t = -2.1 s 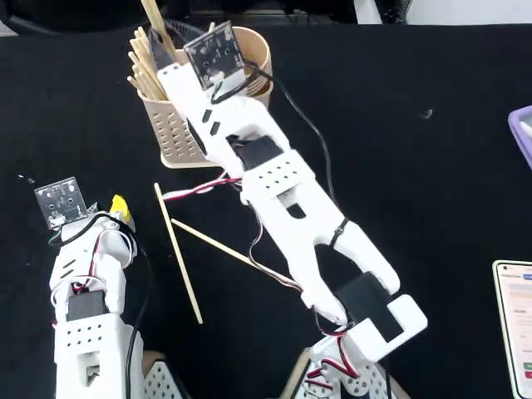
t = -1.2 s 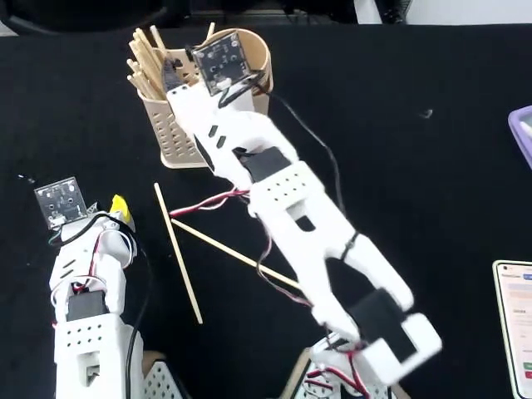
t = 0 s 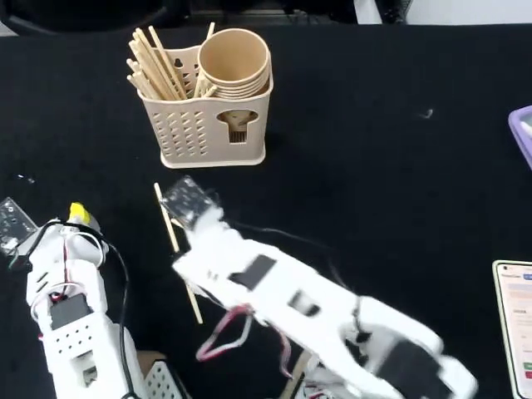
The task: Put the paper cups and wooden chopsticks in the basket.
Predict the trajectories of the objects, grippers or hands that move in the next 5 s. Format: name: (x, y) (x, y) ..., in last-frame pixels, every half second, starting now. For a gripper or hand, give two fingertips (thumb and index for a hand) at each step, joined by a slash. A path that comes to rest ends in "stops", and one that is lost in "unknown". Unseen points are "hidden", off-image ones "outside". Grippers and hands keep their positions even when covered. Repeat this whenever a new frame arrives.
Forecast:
wooden chopstick: (179, 254) (183, 249) (186, 245) (193, 240) (208, 229) (191, 155) (170, 85) (154, 36) (157, 69) (160, 97) (160, 99)
wooden chopstick: (237, 254) (232, 260) (228, 266) (228, 269) (247, 263) (233, 200) hidden hidden hidden (165, 99) (165, 101)
left gripper: (68, 223)/(76, 204) (68, 223)/(76, 204) (68, 223)/(76, 204) (68, 223)/(76, 204) (68, 223)/(76, 204) (62, 214)/(71, 197) (68, 214)/(78, 197) (73, 214)/(83, 197) (74, 214)/(84, 197) (76, 217)/(86, 200) (92, 227)/(101, 213)
right gripper: (185, 264)/(211, 243) (189, 260)/(209, 244) (194, 256)/(207, 246) (201, 250)/(208, 244) (215, 238)/(223, 232) (192, 167)/(205, 157) (156, 74)/(173, 70) (130, 5)/(151, 4) (149, 32)/(171, 25) (186, 69)/(208, 58) (279, 146)/(300, 141)

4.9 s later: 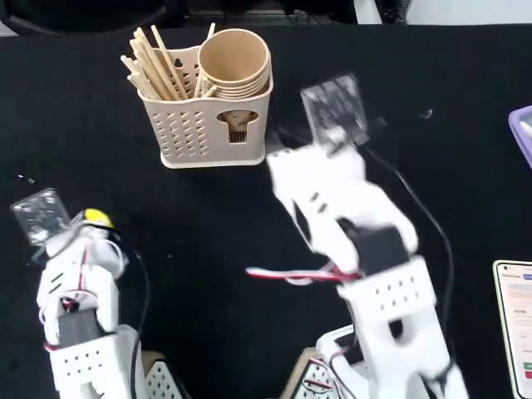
left gripper: (83, 228)/(91, 213) (130, 226)/(141, 216) (133, 251)/(145, 244) (136, 271)/(148, 266) (136, 271)/(148, 266) (136, 271)/(148, 266) (132, 271)/(144, 266) stops
right gripper: (274, 131)/(298, 125) (299, 207)/(309, 205) (314, 241)/(323, 239) (328, 267)/(336, 266) (338, 266)/(347, 265) stops
human hand: outside outside outside outside outside (502, 362)/(530, 353) (521, 374)/(530, 350) outside outside outside outside

